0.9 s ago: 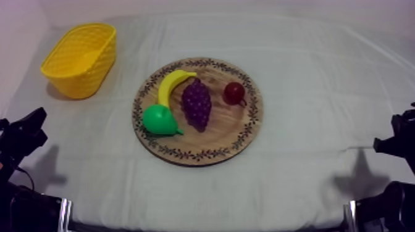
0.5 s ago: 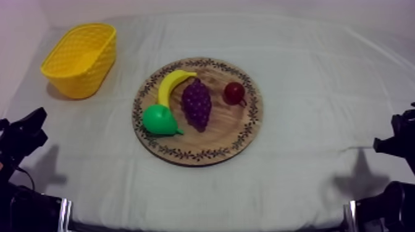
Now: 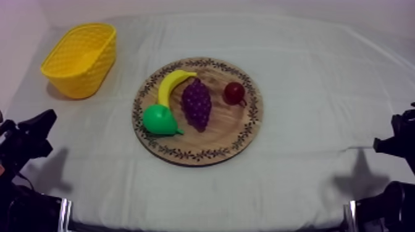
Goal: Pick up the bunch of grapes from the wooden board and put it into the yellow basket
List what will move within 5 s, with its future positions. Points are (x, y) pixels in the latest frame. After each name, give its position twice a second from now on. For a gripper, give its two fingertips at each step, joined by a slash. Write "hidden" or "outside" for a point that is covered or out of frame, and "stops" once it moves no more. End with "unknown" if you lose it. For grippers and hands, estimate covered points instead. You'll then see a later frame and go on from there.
purple grape bunch: (196, 104) (196, 104) (196, 104) (196, 104) (196, 104) (196, 104) (196, 104) (196, 104) (195, 105) (195, 80) (179, 43)
robot's left gripper: (54, 118)/(54, 118) (60, 117)/(60, 117) (60, 78)/(60, 78) (121, 52)/(121, 52) (178, 63)/(185, 63) (170, 70)/(210, 75) (174, 86)/(217, 95) (175, 93)/(215, 102) (179, 97)/(208, 104) (180, 74)/(210, 82) (160, 36)/(193, 40)

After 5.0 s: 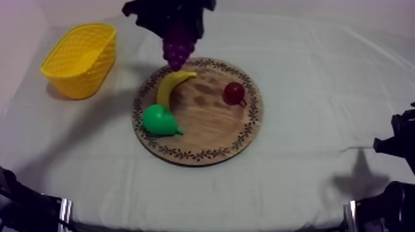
purple grape bunch: (179, 43) (125, 27) (79, 15) (67, 28) (73, 47) (85, 62) (89, 60) stops
robot's left gripper: (160, 36)/(193, 40) (111, 26)/(139, 26) (65, 17)/(91, 12) (52, 29)/(76, 24) (64, 51)/(87, 47) (64, 59)/(94, 54) (56, 47)/(88, 42) (46, 38)/(64, 35) (37, 59)/(42, 59) (29, 88)/(29, 88) (41, 121)/(42, 121)

